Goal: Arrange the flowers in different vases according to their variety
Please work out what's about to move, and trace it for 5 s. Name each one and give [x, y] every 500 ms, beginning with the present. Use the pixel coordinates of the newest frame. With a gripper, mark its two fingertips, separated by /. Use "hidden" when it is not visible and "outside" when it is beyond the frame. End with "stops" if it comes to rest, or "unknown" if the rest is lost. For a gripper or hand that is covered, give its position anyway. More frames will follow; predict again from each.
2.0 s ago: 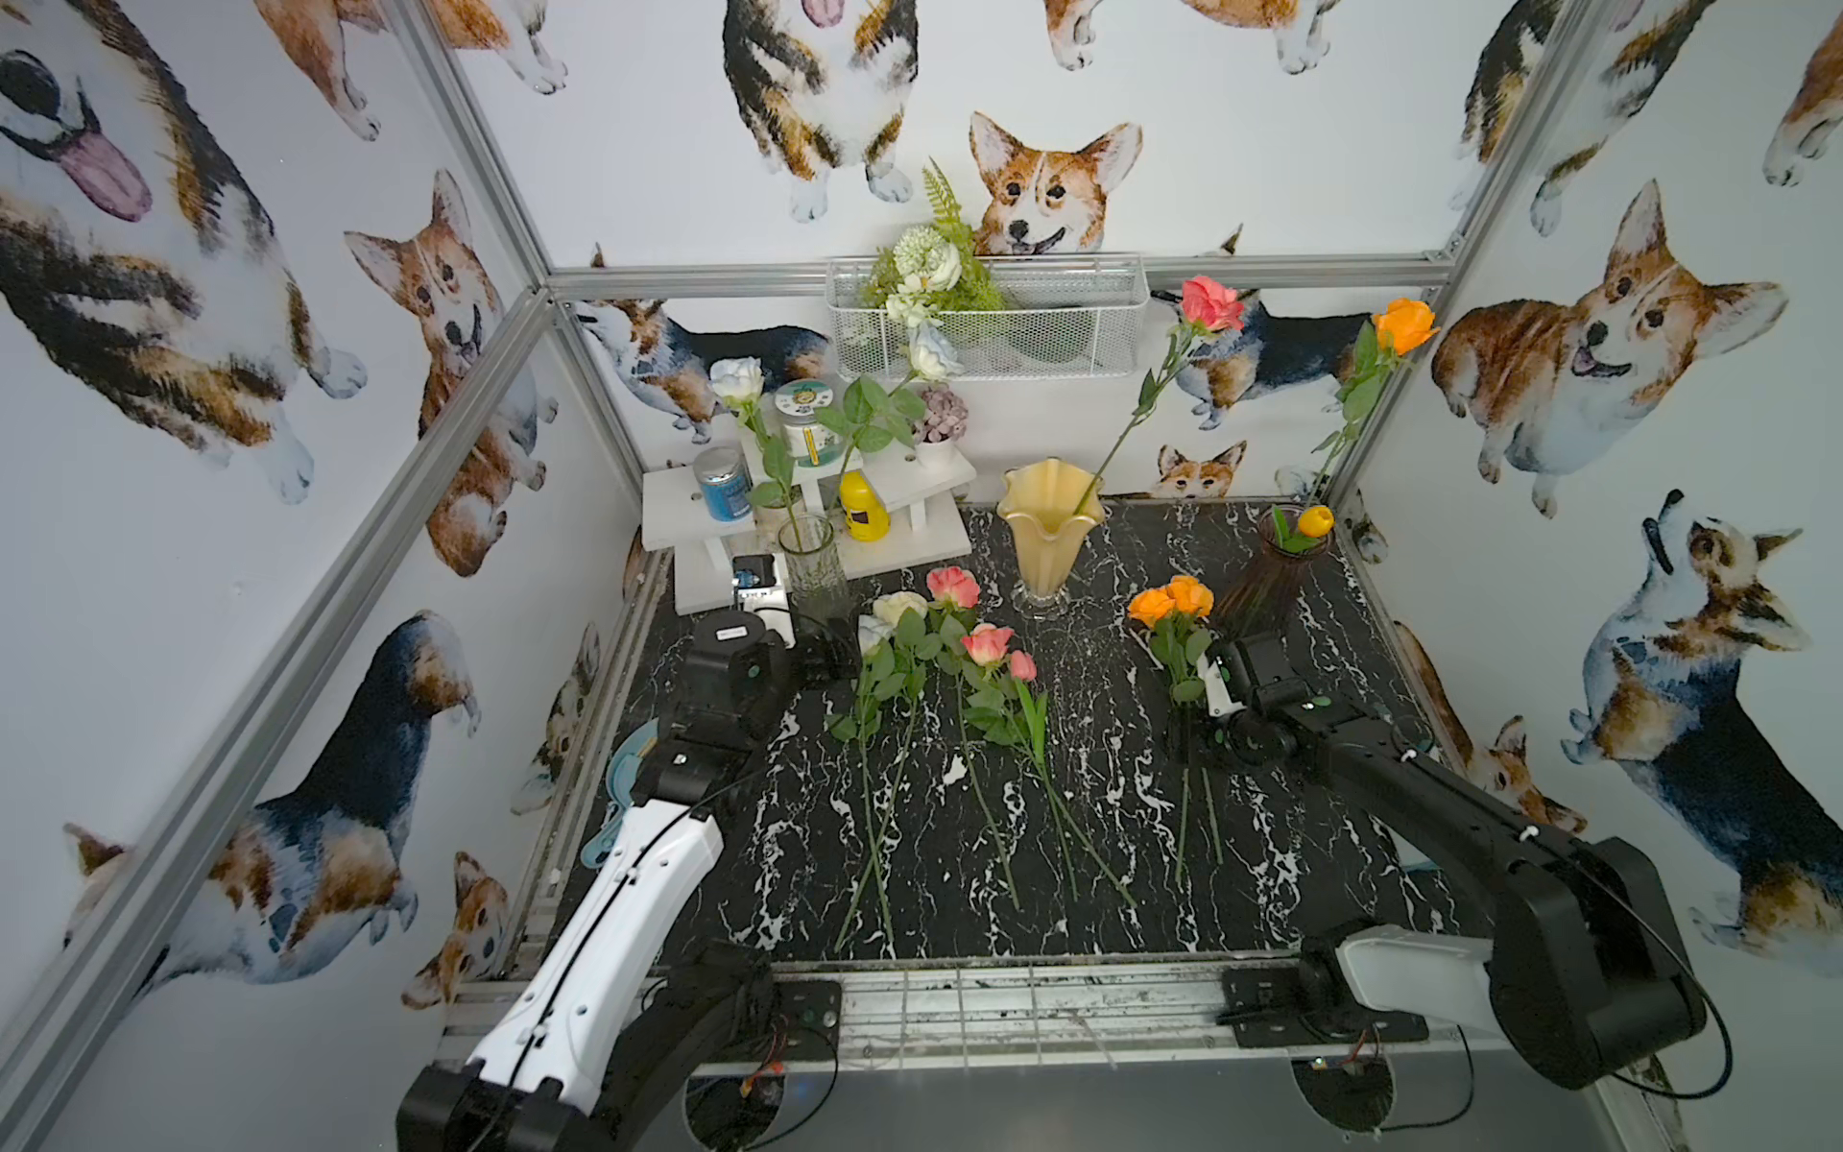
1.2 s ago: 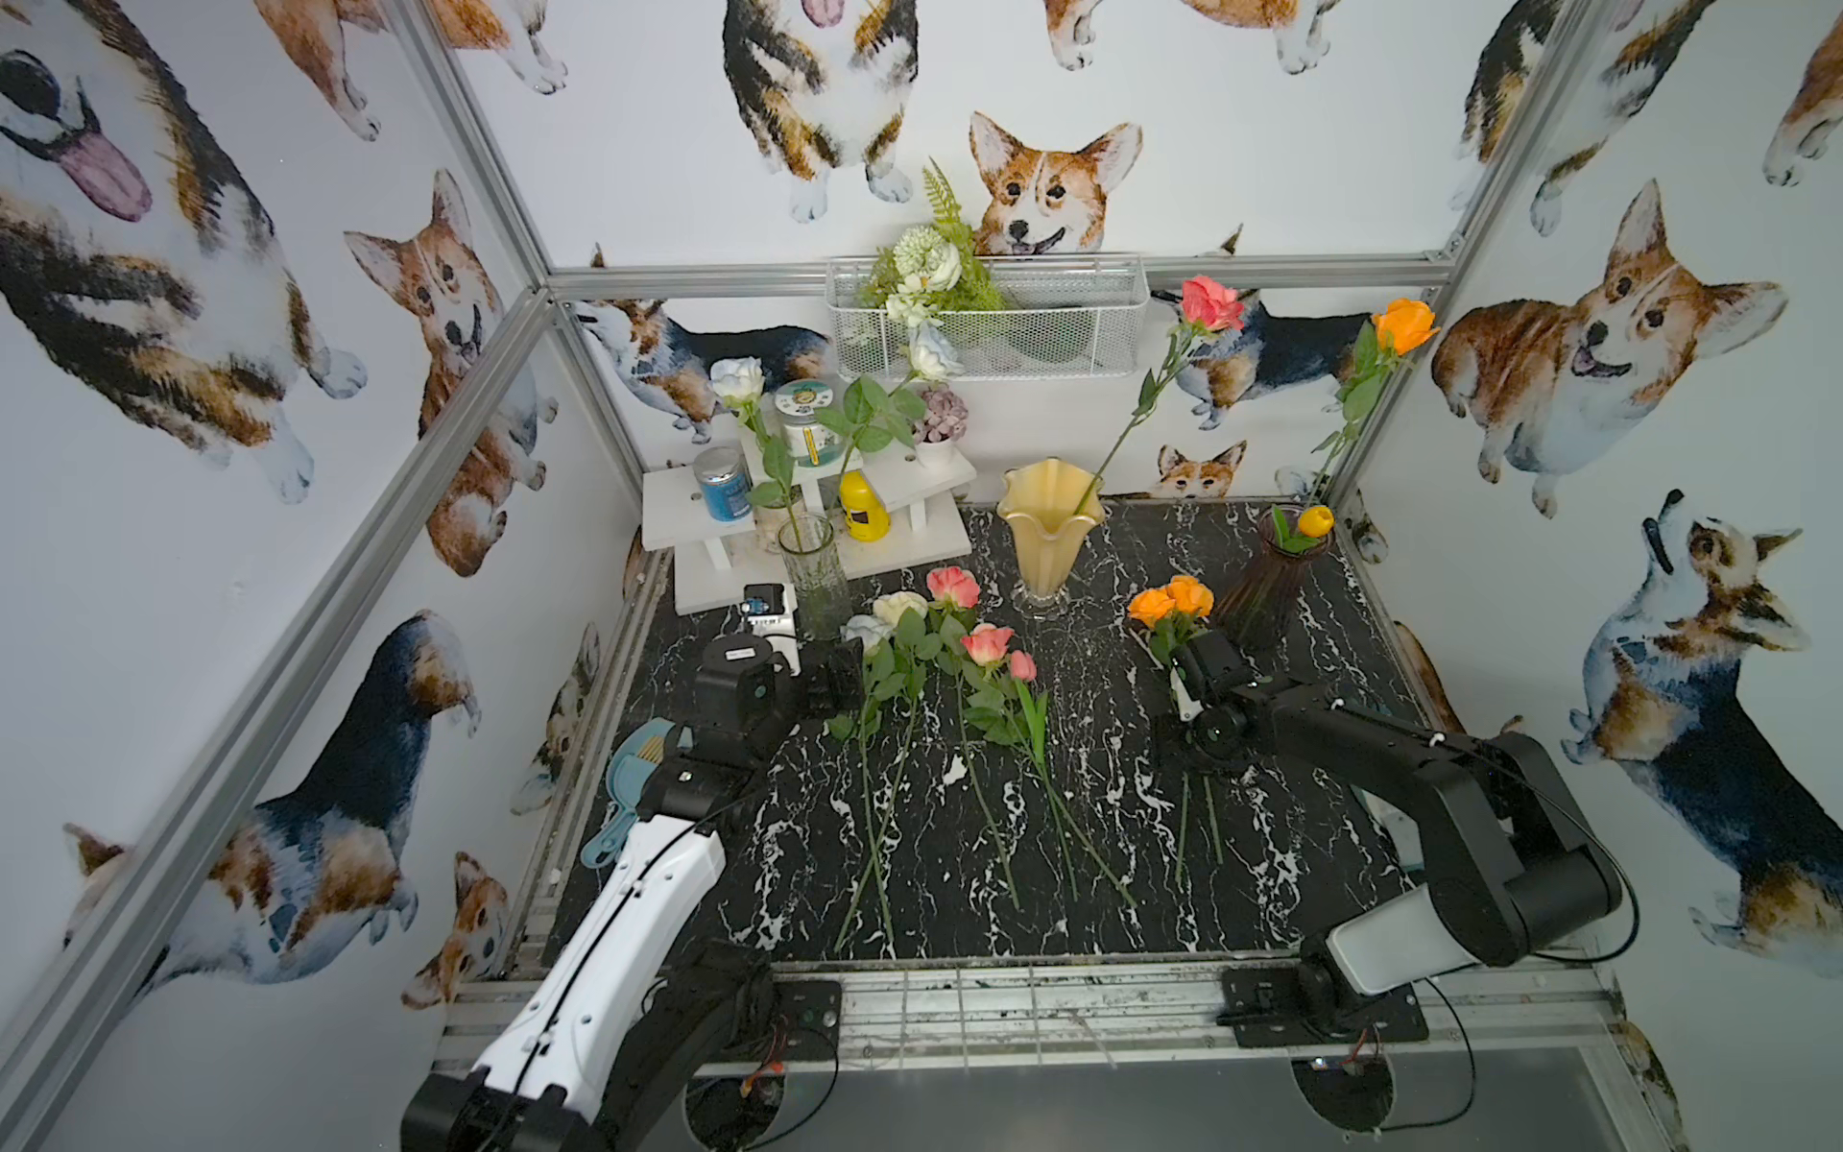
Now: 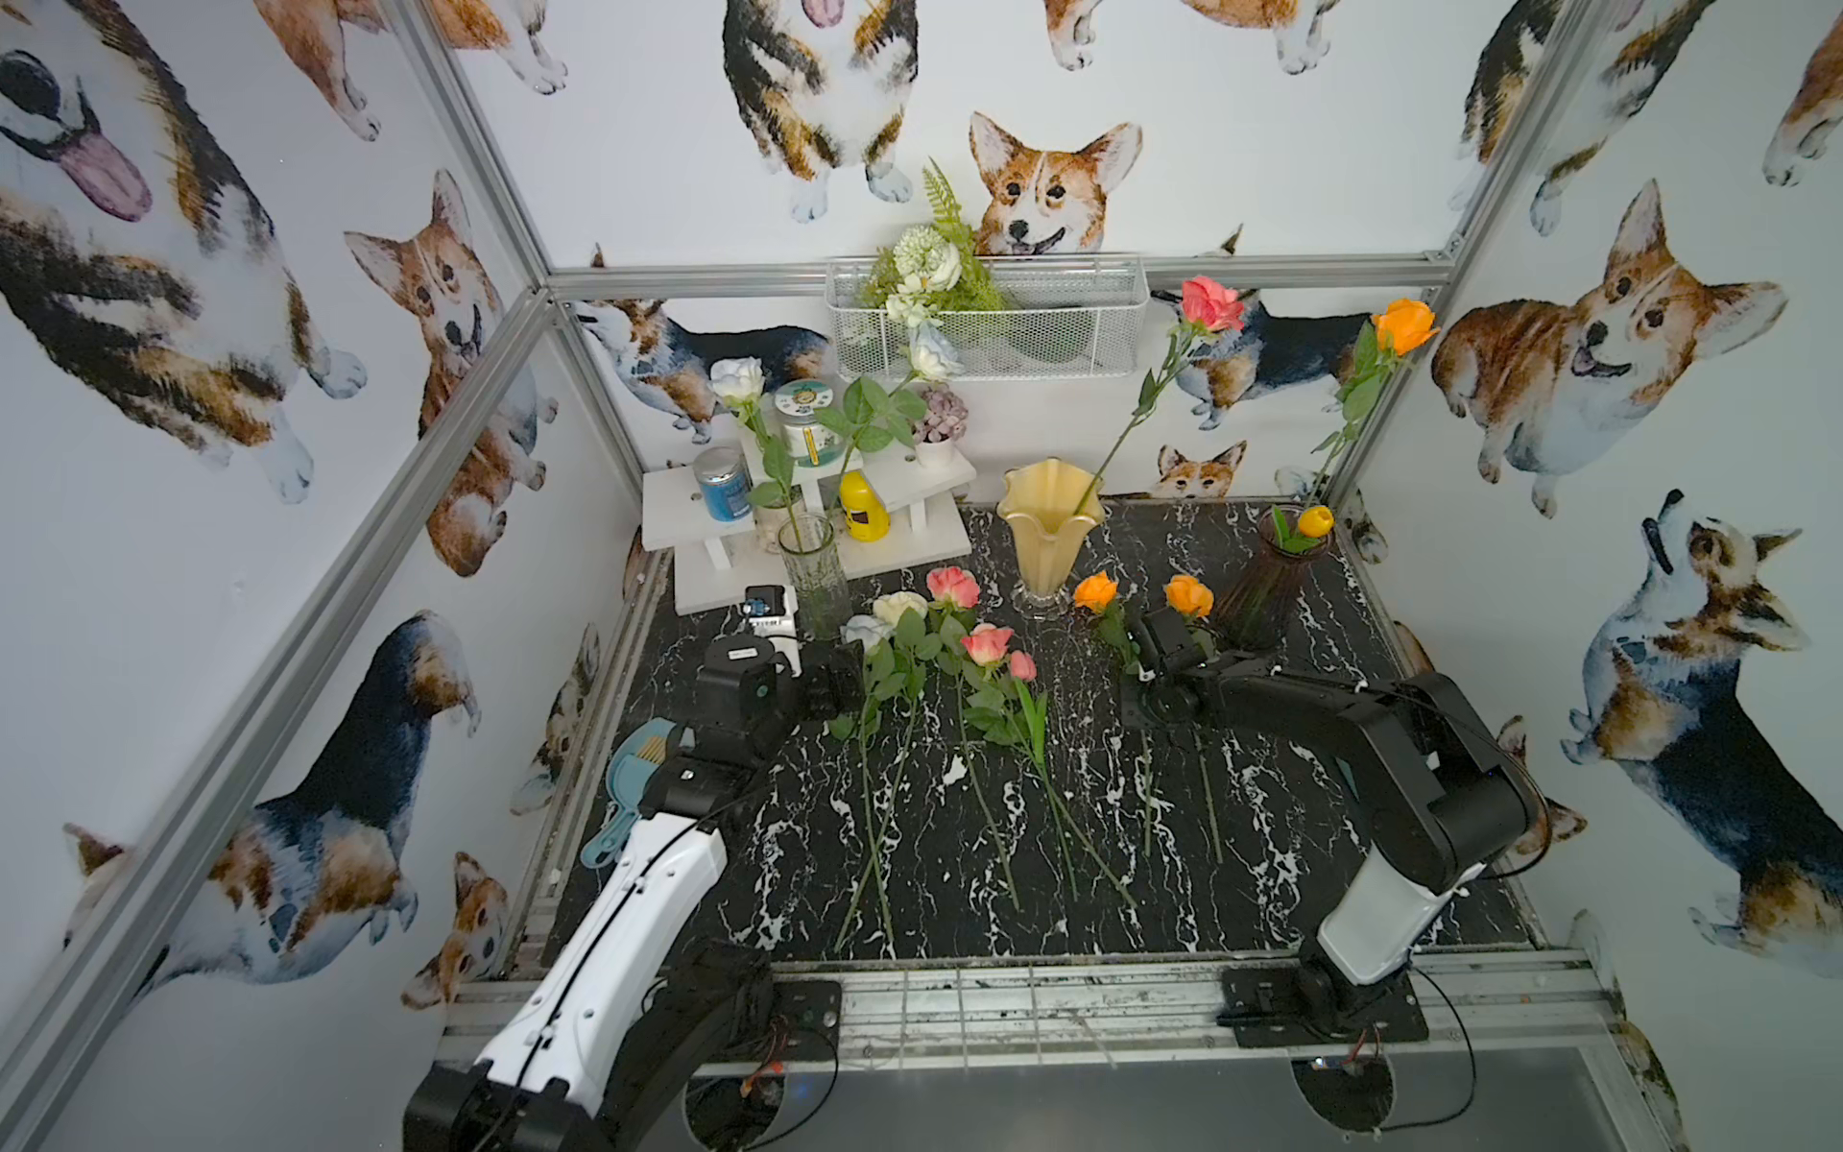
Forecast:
orange rose: [1135, 697] [1155, 688] [1184, 596] [1267, 495] [1417, 363] [1412, 361] [1407, 359] [1402, 357] [1361, 460] [1365, 516] [1377, 528]
left gripper: [832, 657]/[864, 657] [832, 657]/[864, 657] [832, 657]/[864, 657] [832, 660]/[864, 660] [832, 660]/[864, 660] [832, 660]/[864, 660] [832, 660]/[864, 660] [832, 660]/[864, 660] [838, 664]/[870, 664] [857, 697]/[888, 698] [868, 754]/[903, 759]
right gripper: [1135, 714]/[1146, 708] [1161, 711]/[1172, 706] [1184, 674]/[1189, 662] [1256, 590]/[1264, 582] [1353, 513]/[1362, 504] [1342, 501]/[1351, 492] [1330, 490]/[1339, 481] [1319, 478]/[1328, 469] [1309, 503]/[1319, 494] [1290, 531]/[1309, 513] [1262, 598]/[1283, 570]

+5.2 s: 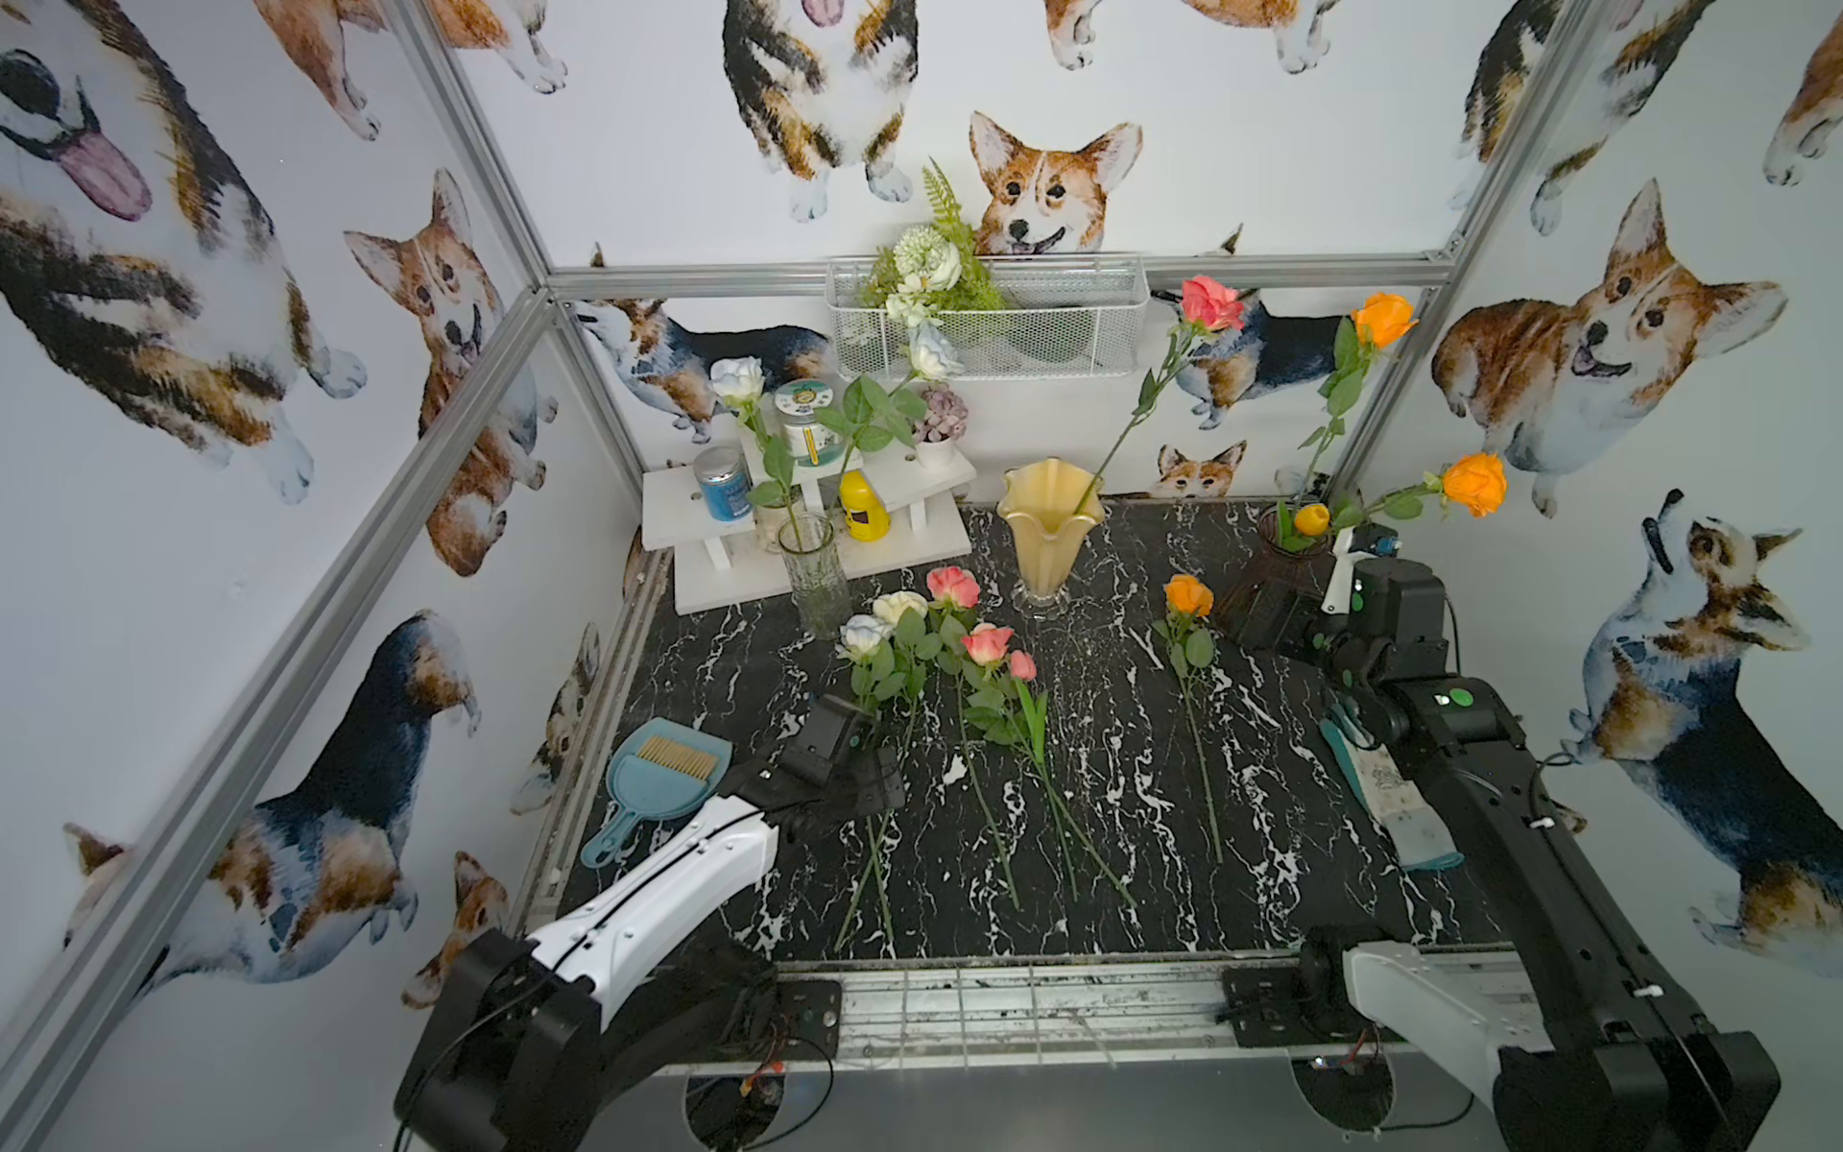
white rose: [867, 729] [867, 729] [867, 729] [872, 729] [877, 730] [865, 670] [833, 557] [793, 431] [786, 339] [801, 347] [814, 398]
left gripper: [867, 775]/[904, 780] [863, 784]/[902, 790] [860, 794]/[899, 800] [868, 787]/[893, 791] [879, 780]/[892, 783] [871, 750]/[883, 752] [845, 673]/[856, 673] [809, 559]/[821, 559] [799, 479]/[810, 479] [805, 471]/[817, 471] [810, 491]/[828, 493]
right gripper: [1250, 634]/[1270, 602] [1253, 664]/[1272, 631] [1257, 694]/[1275, 660] [1258, 711]/[1276, 676] [1258, 719]/[1276, 685] [1256, 732]/[1271, 697] [1251, 743]/[1265, 708] [1244, 751]/[1258, 717] [1232, 759]/[1246, 725] [1228, 755]/[1242, 721] [1178, 763]/[1193, 728]

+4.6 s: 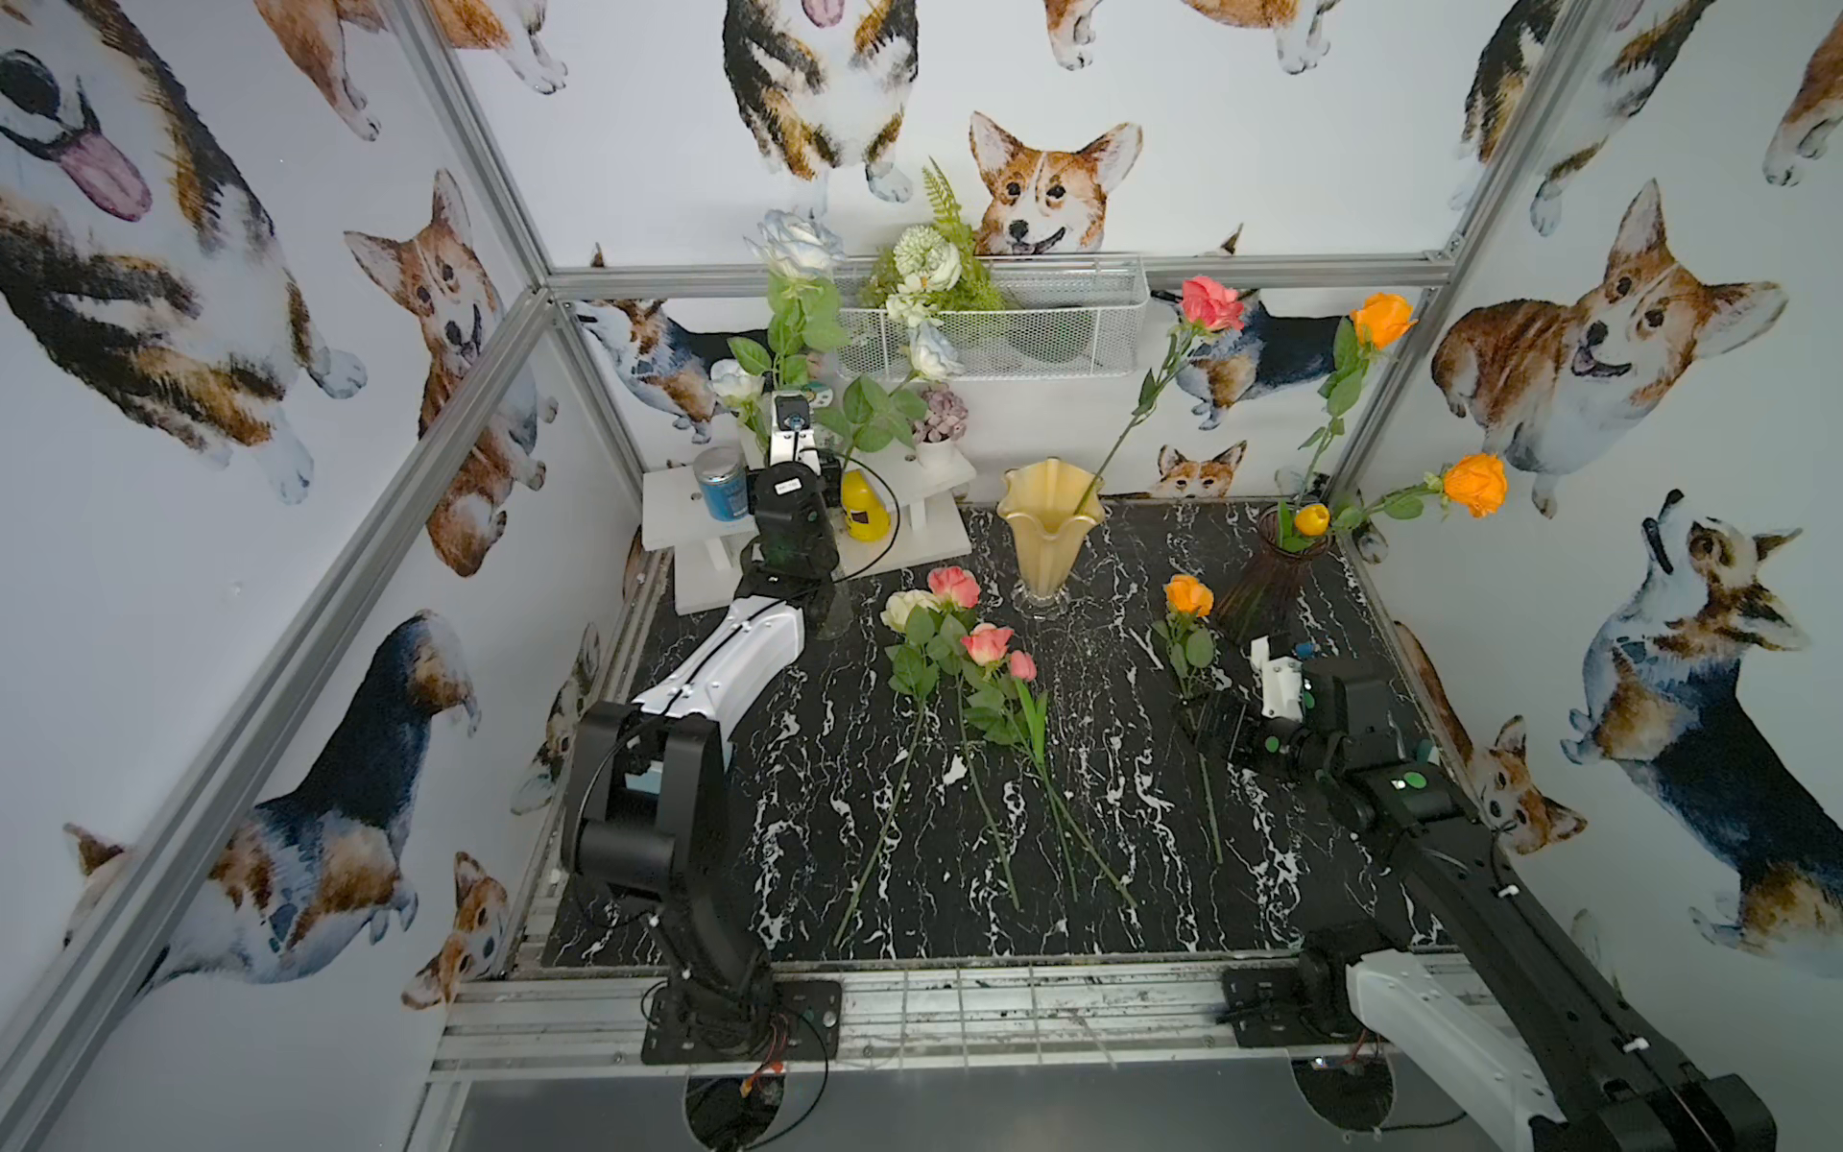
white rose: [803, 348] [816, 410] [829, 472] stops
pink tulip: [1040, 755] [1040, 755] [1040, 755] [1040, 755] [1040, 755] [1040, 755] [1036, 758] [1036, 734] [1054, 616] [1094, 438] [1080, 334]
left gripper: [806, 469]/[818, 469] [811, 497]/[831, 498] [815, 524]/[844, 527] [826, 612]/[867, 615] [825, 657]/[865, 660] [824, 665]/[864, 668] [824, 665]/[864, 668] [828, 671]/[868, 674] [842, 690]/[880, 693] [855, 703]/[893, 706] [867, 706]/[901, 708]
right gripper: [1227, 755]/[1241, 720] [1166, 765]/[1181, 730] [1106, 775]/[1120, 740] [1065, 825]/[1079, 793] [1045, 831]/[1065, 804] [1035, 823]/[1060, 804] [1042, 816]/[1060, 805] [1056, 803]/[1067, 797] [1067, 745]/[1076, 736] [1083, 608]/[1091, 599] [1051, 501]/[1063, 495]

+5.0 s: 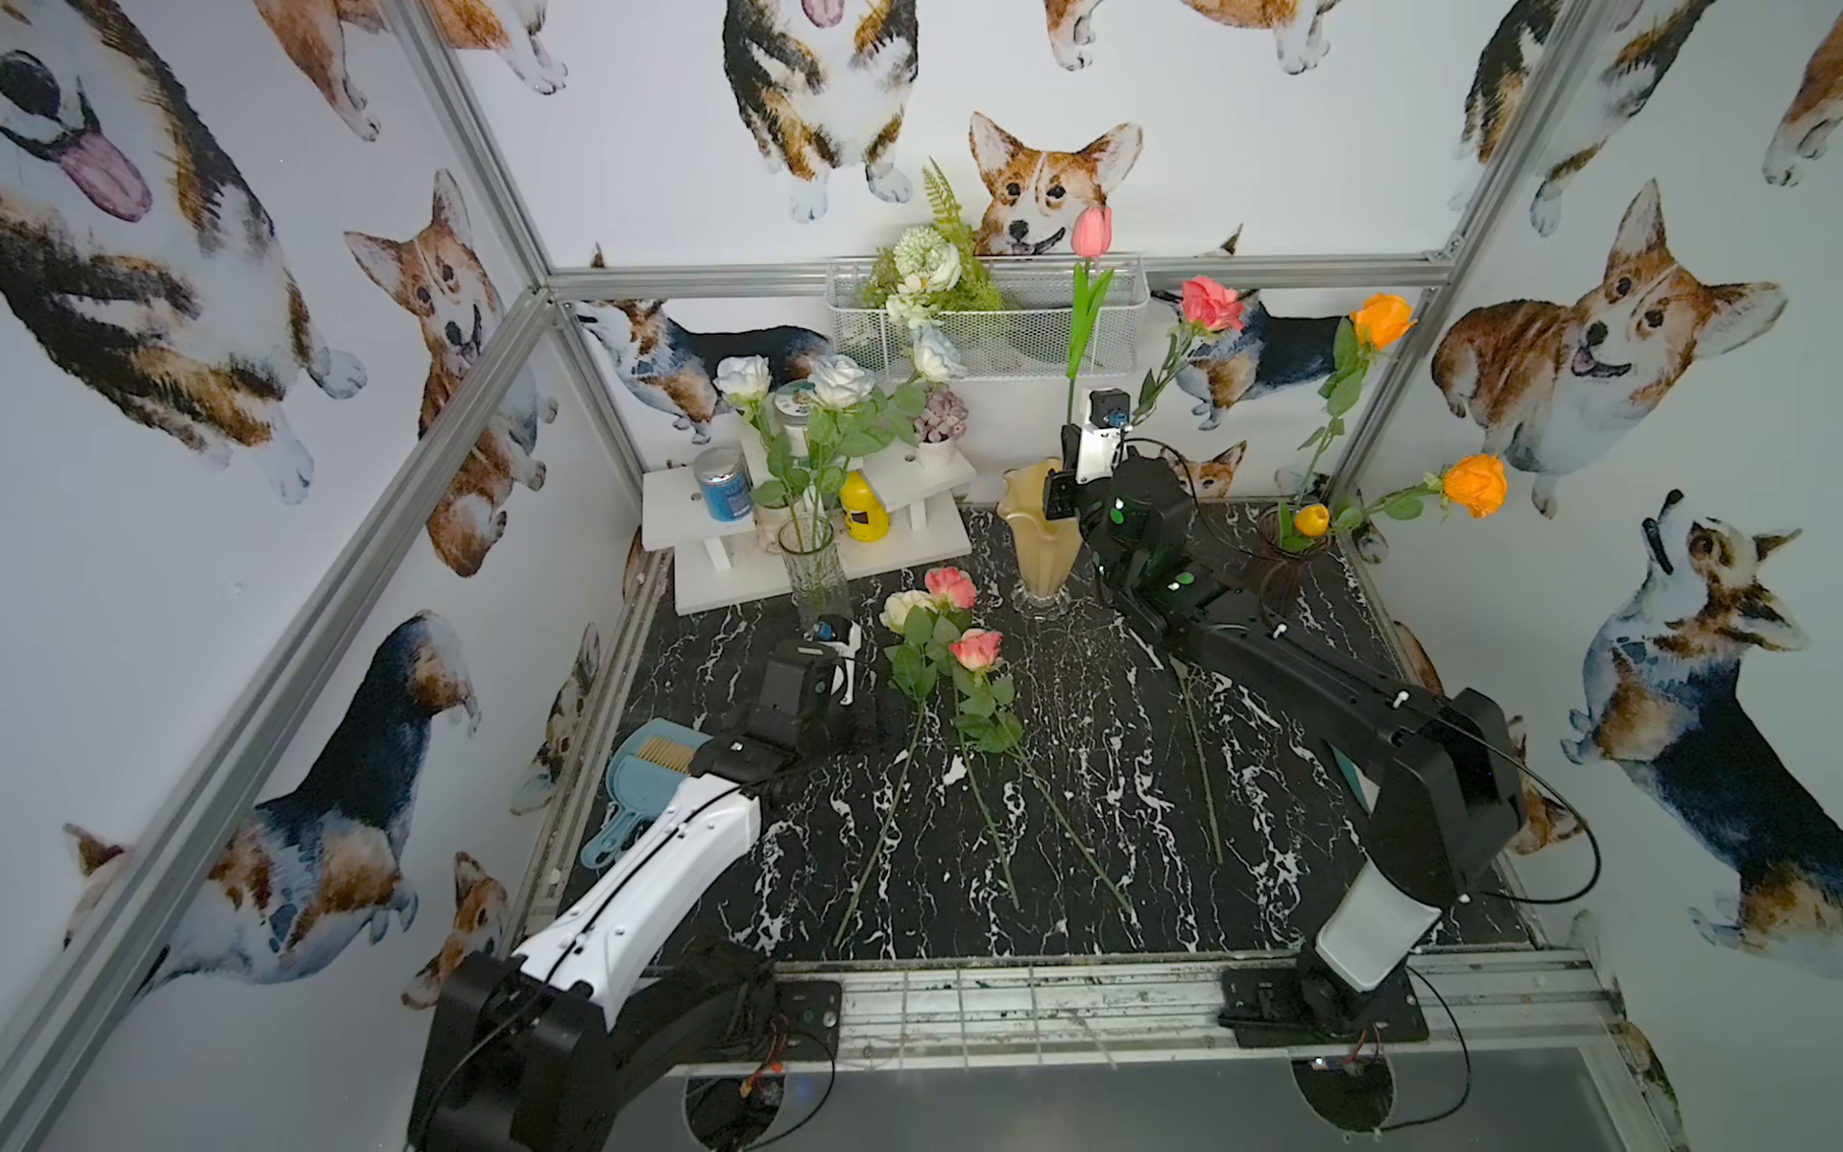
pink tulip: [1080, 334] [1065, 351] [1065, 482] [1086, 487] stops
right gripper: [1051, 501]/[1063, 495] [1040, 504]/[1051, 498] [1039, 515]/[1057, 504] [1037, 533]/[1060, 507] [1112, 611]/[1129, 582] [1155, 694]/[1178, 668] [1167, 717]/[1198, 701] [1175, 732]/[1209, 720] stops

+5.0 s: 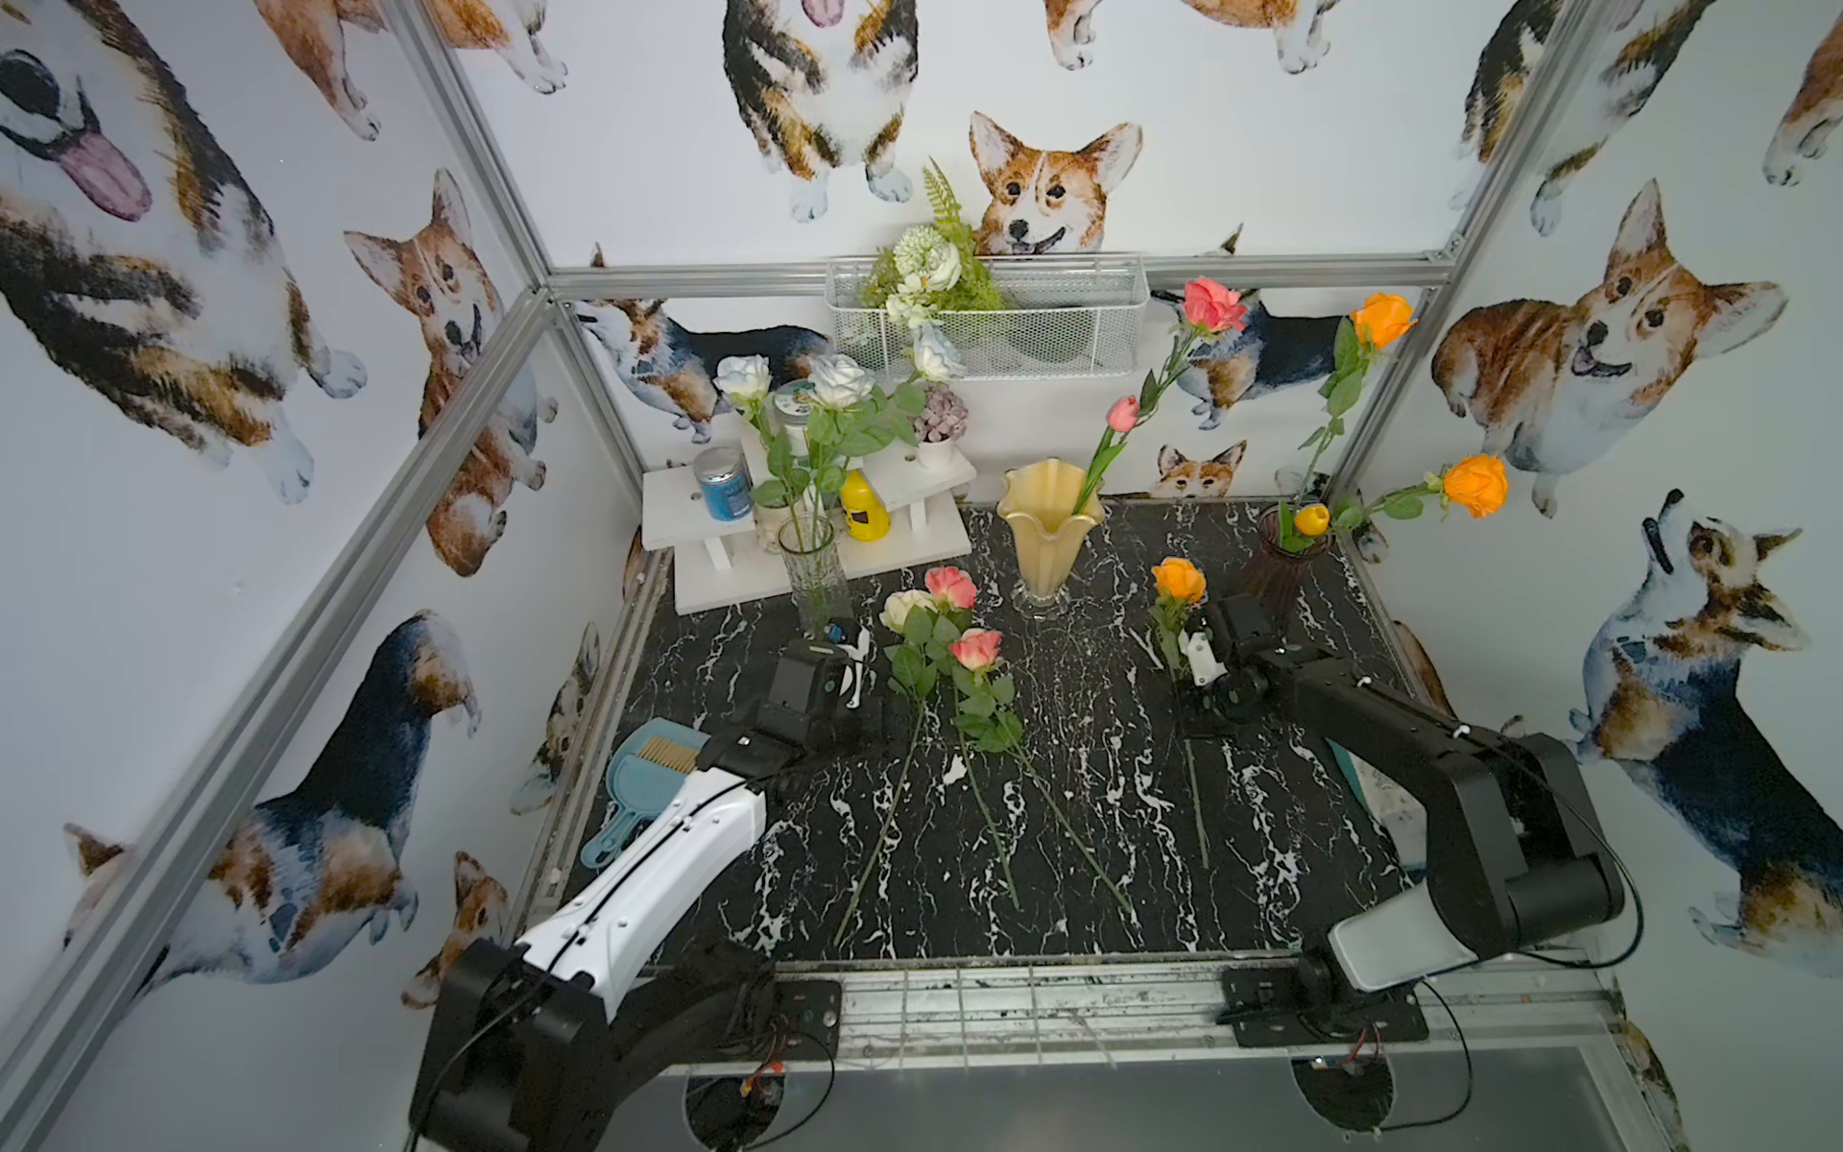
orange rose: [1184, 677] [1207, 585] [1321, 429] [1432, 313] [1490, 298] [1447, 334] [1381, 436] [1352, 493] stops
left gripper: [881, 711]/[916, 714] [881, 711]/[916, 714] [881, 711]/[916, 714] [881, 711]/[916, 714] [881, 711]/[916, 714] [881, 711]/[916, 714] [881, 711]/[916, 714] [881, 713]/[916, 716] [881, 728]/[917, 732] [885, 757]/[923, 763] [892, 763]/[930, 769]
right gripper: [1184, 723]/[1195, 717] [1198, 674]/[1209, 665] [1265, 560]/[1276, 551] [1325, 475]/[1337, 467] [1365, 463]/[1376, 454] [1337, 462]/[1348, 454] [1311, 485]/[1322, 476] [1283, 505]/[1303, 488] [1250, 559]/[1274, 531] [1226, 633]/[1249, 599] [1195, 704]/[1215, 669]

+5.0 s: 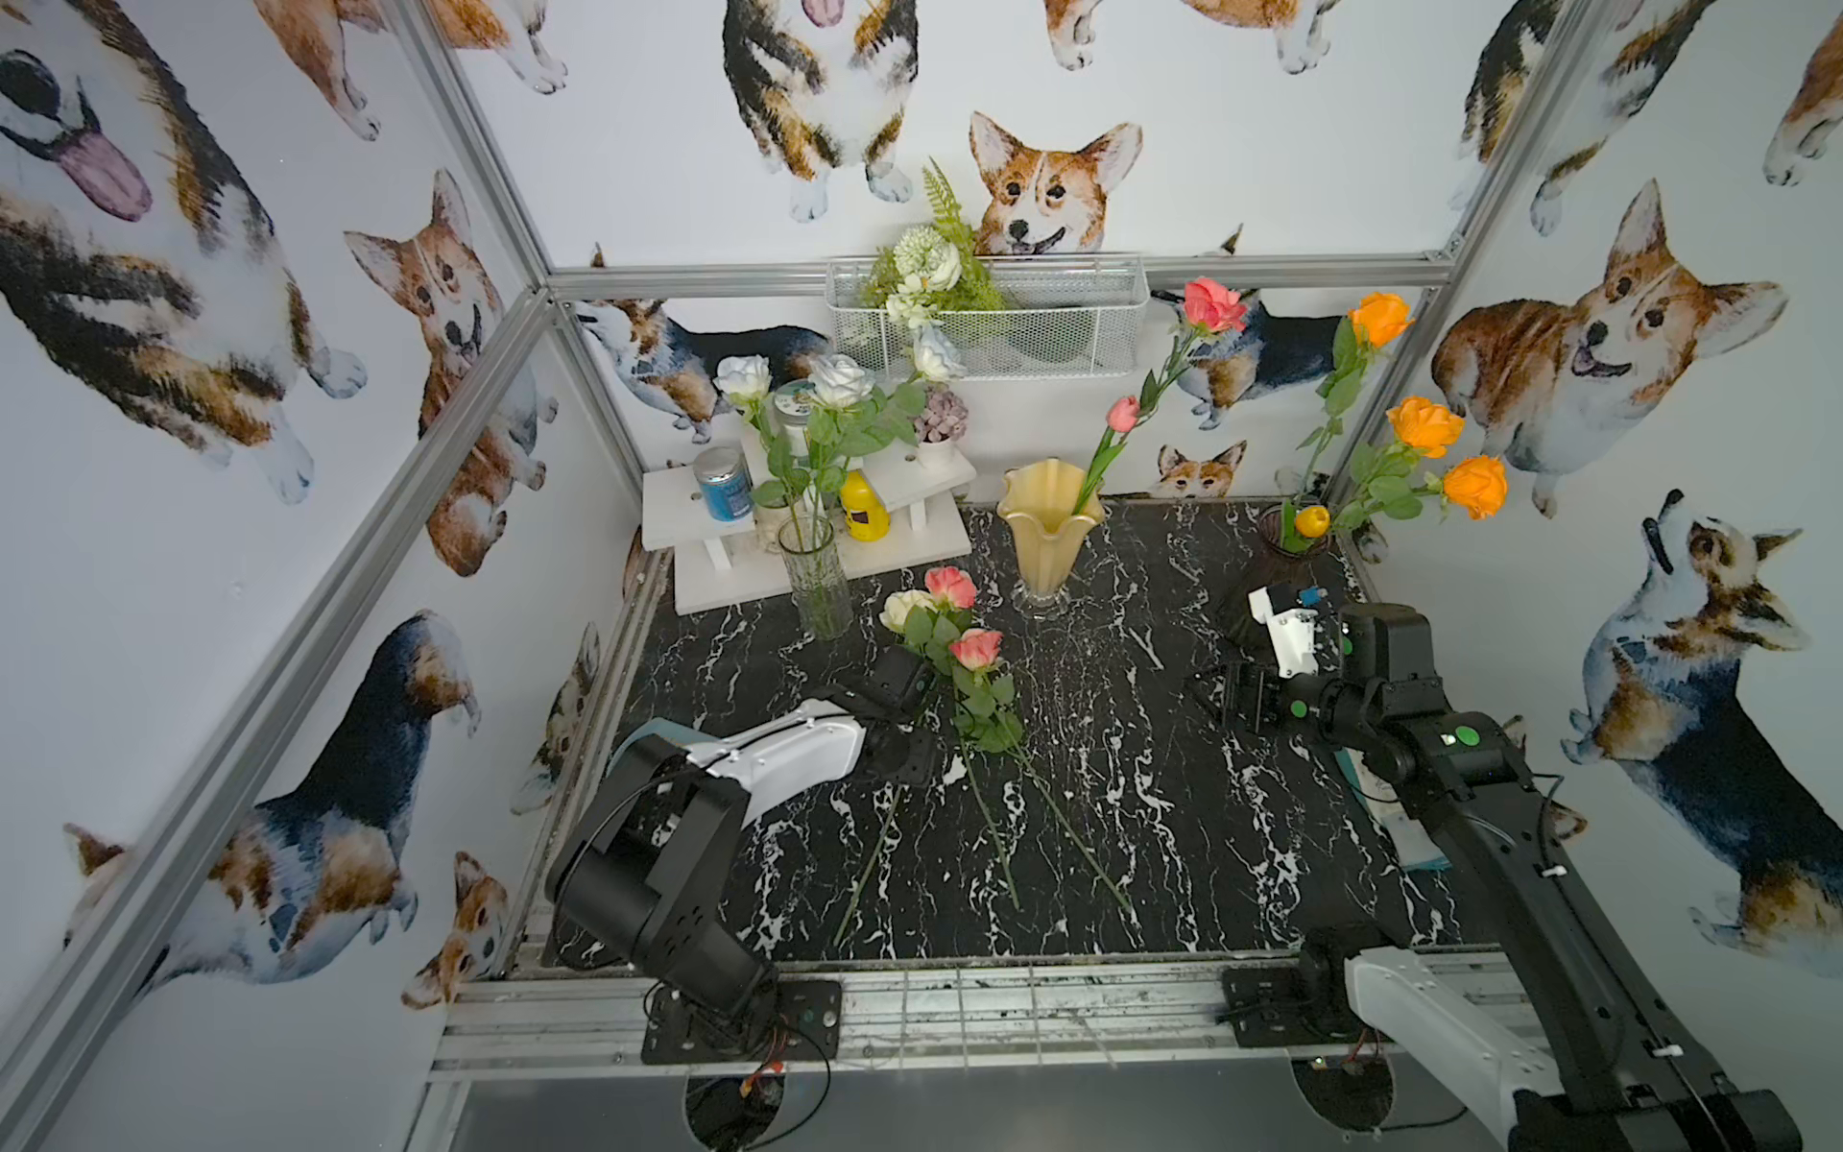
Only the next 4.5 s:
cream rose: [901, 723] [901, 723] [894, 736] [864, 671] [818, 559] [755, 400] [724, 309] [742, 354] [764, 456] [735, 460]
left gripper: [893, 763]/[930, 769] [901, 737]/[930, 743] [901, 742]/[915, 746] [872, 712]/[884, 714] [838, 636]/[849, 636] [802, 502]/[814, 502] [788, 428]/[800, 428] [791, 436]/[804, 436] [797, 486]/[816, 486] [795, 538]/[830, 535]
right gripper: [1192, 708]/[1212, 674] [1187, 714]/[1207, 680] [1181, 719]/[1202, 685] [1167, 732]/[1186, 697] [1152, 741]/[1169, 706] [1137, 743]/[1155, 708] [1133, 739]/[1150, 704] [1120, 737]/[1138, 703] [1088, 751]/[1106, 717] [1055, 772]/[1073, 737]

